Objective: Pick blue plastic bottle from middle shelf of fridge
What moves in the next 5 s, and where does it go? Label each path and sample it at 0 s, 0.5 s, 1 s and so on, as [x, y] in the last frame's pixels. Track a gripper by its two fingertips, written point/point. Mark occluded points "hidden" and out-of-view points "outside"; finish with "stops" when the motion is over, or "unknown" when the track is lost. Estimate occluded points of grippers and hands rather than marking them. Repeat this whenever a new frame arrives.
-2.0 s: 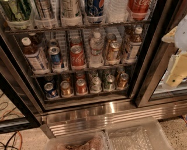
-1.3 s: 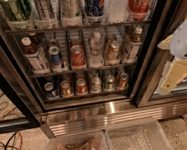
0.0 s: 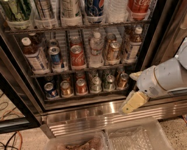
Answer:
robot gripper: [120, 112]/[130, 75] [113, 116]/[123, 78] [106, 119]/[116, 81] [94, 122]/[105, 83] [72, 126]/[88, 84] [70, 123]/[87, 82] [67, 120]/[85, 80] [56, 112]/[79, 74] [41, 103]/[68, 66] [25, 102]/[51, 62] [12, 111]/[34, 66]

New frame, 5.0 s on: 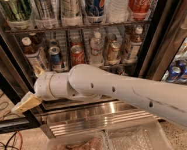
robot gripper: [12, 111]/[34, 66] [13, 111]/[38, 67] [11, 112]/[40, 70] [8, 114]/[42, 73] [12, 110]/[48, 73] [19, 103]/[56, 71] [26, 97]/[64, 70] [25, 97]/[63, 70] [23, 95]/[63, 70] [20, 91]/[61, 69] [16, 86]/[58, 65]

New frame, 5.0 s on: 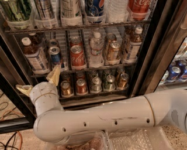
plastic tea bottle with blue label: [35, 57] [35, 57] [35, 57] [35, 57] [35, 57] [35, 57] [35, 57] [35, 57] [33, 56] [33, 55] [31, 54]
robot gripper: [16, 86]/[58, 65] [28, 77]/[48, 68] [30, 74]/[46, 66] [27, 70]/[44, 63] [25, 69]/[43, 62] [25, 69]/[43, 62] [26, 68]/[44, 62] [25, 66]/[45, 60] [24, 64]/[44, 57] [24, 63]/[44, 57] [26, 62]/[43, 56]

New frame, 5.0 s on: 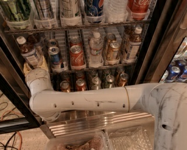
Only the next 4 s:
plastic tea bottle with blue label: [31, 54] [33, 55] [32, 55] [29, 56] [24, 58] [18, 60] [17, 62] [20, 67] [29, 79]
plastic tea bottle with blue label: [38, 45] [38, 45] [38, 46] [38, 48] [37, 52] [36, 55] [36, 57] stops
robot gripper: [26, 62]/[43, 56] [27, 62]/[44, 56] [26, 62]/[44, 56] [24, 63]/[41, 55] [20, 67]/[37, 56] [15, 71]/[32, 58] [13, 73]/[31, 59] [17, 78]/[34, 64] [27, 91]/[44, 78]

